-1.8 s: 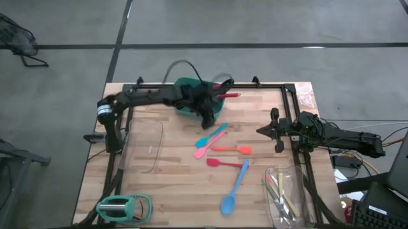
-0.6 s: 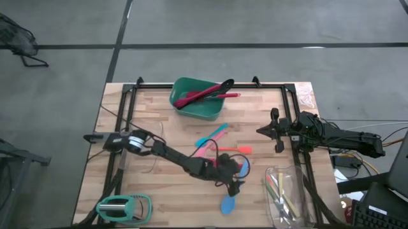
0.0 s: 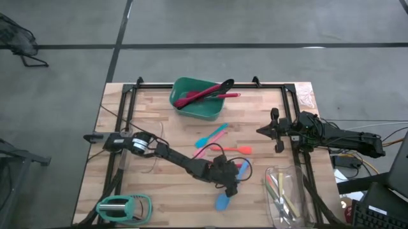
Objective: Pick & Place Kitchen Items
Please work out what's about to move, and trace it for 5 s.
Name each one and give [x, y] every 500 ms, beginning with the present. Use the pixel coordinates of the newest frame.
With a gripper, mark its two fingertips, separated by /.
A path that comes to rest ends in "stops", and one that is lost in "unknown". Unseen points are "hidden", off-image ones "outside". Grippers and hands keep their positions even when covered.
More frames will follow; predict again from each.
large blue spoon: [232, 186] [221, 177] [215, 144] [205, 109] [200, 99] stops
robot's left gripper: [235, 171]/[239, 182] [231, 172]/[232, 175] [220, 145]/[220, 148] [208, 102]/[209, 105] [203, 88]/[203, 91] [201, 89]/[202, 93] [195, 81]/[198, 89] [174, 87]/[178, 95] [150, 119]/[153, 126] [148, 140]/[150, 146] [161, 144]/[162, 150]

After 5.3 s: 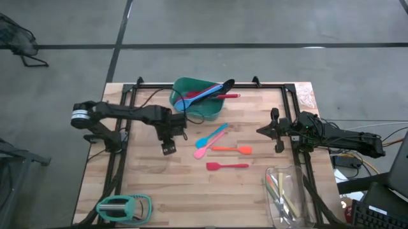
robot's left gripper: [170, 142]/[171, 148] [177, 132]/[177, 139] [177, 125]/[177, 125] [164, 121]/[164, 122] [154, 127]/[154, 128] [155, 127]/[155, 127] [157, 128]/[157, 129] [160, 132]/[161, 133] stops
robot's right gripper: [256, 131]/[256, 131] [256, 131]/[256, 131] [256, 131]/[256, 131] [256, 131]/[256, 131] [256, 131]/[256, 131] [256, 131]/[256, 131] [257, 129]/[257, 129] [251, 123]/[251, 123] [236, 130]/[236, 128] [244, 148]/[244, 141] [246, 153]/[246, 145]

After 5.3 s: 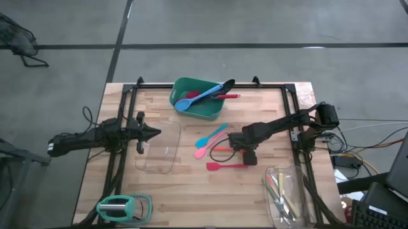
small orange spatula: [233, 149] [233, 150] [228, 146] [206, 138] [196, 132] [195, 130] [192, 128] [183, 129] [175, 127] [175, 122] [176, 123]
robot's left gripper: [161, 132]/[161, 133] [161, 132]/[161, 133] [161, 132]/[161, 133] [161, 132]/[161, 133] [161, 132]/[161, 133] [161, 132]/[161, 133] [158, 122]/[158, 123] [158, 116]/[158, 117] [169, 119]/[169, 125] [176, 116]/[176, 122] [176, 118]/[176, 120]
robot's right gripper: [245, 154]/[245, 147] [244, 152]/[244, 149] [239, 149]/[238, 148] [214, 142]/[214, 141] [202, 138]/[202, 137] [198, 135]/[198, 134] [196, 133]/[196, 133] [185, 140]/[185, 139] [179, 134]/[179, 133] stops

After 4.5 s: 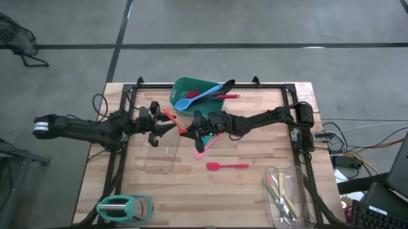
small orange spatula: [175, 122] [176, 123] [173, 126] [159, 136] [157, 144] [160, 147] [164, 150] stops
robot's left gripper: [176, 116]/[176, 122] [176, 118]/[176, 120] [175, 121]/[175, 122] [159, 128]/[160, 129] [161, 138]/[162, 139] [163, 140]/[164, 142] [169, 135]/[171, 138] [180, 126]/[180, 131] stops
robot's right gripper: [179, 134]/[179, 133] [179, 134]/[179, 133] [181, 140]/[181, 137] [184, 144]/[184, 138] [186, 146]/[185, 139] [185, 145]/[184, 140] [185, 147]/[184, 144] [190, 148]/[190, 147] [208, 153]/[207, 149] [211, 167]/[209, 158] [212, 171]/[211, 160]

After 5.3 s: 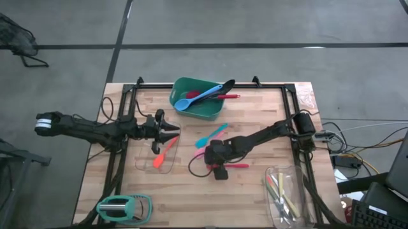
small red spatula: [226, 166] [218, 158] [211, 150] [198, 141] [189, 136] [188, 136] [188, 136] [186, 135] [185, 132] [173, 132] [158, 132]
robot's left gripper: [180, 127]/[180, 133] [180, 128]/[180, 133] [180, 129]/[180, 134] [182, 133]/[181, 138] [184, 132]/[184, 138] [193, 139]/[192, 145] [194, 138]/[193, 142] [193, 140]/[193, 140] [191, 137]/[191, 137] [184, 136]/[184, 136] [158, 137]/[158, 137]
robot's right gripper: [212, 171]/[211, 161] [211, 166]/[211, 163] [200, 155]/[200, 154] [184, 140]/[183, 139] [177, 134]/[177, 133] [176, 135]/[176, 134] [176, 134]/[176, 133] [176, 136]/[176, 133] [183, 144]/[182, 135] [189, 141]/[187, 127] [198, 143]/[196, 128]

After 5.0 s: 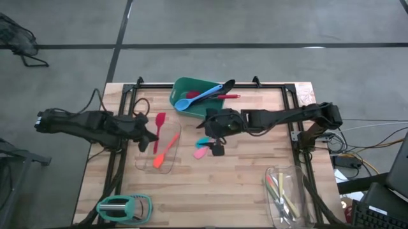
small red spatula: [158, 132] [161, 142] [165, 147] [169, 152] stops
robot's left gripper: [158, 137]/[158, 137] [159, 147]/[159, 148] [159, 150]/[160, 151] [170, 141]/[171, 145] [175, 126]/[174, 133] [178, 132]/[176, 139] stops
robot's right gripper: [198, 143]/[196, 128] [203, 141]/[202, 128] [204, 141]/[204, 131] [203, 147]/[202, 136] [201, 157]/[198, 146] [200, 163]/[196, 152] [199, 161]/[195, 152] [200, 156]/[197, 149] [197, 152]/[196, 151] [195, 149]/[195, 148] [195, 151]/[193, 145]

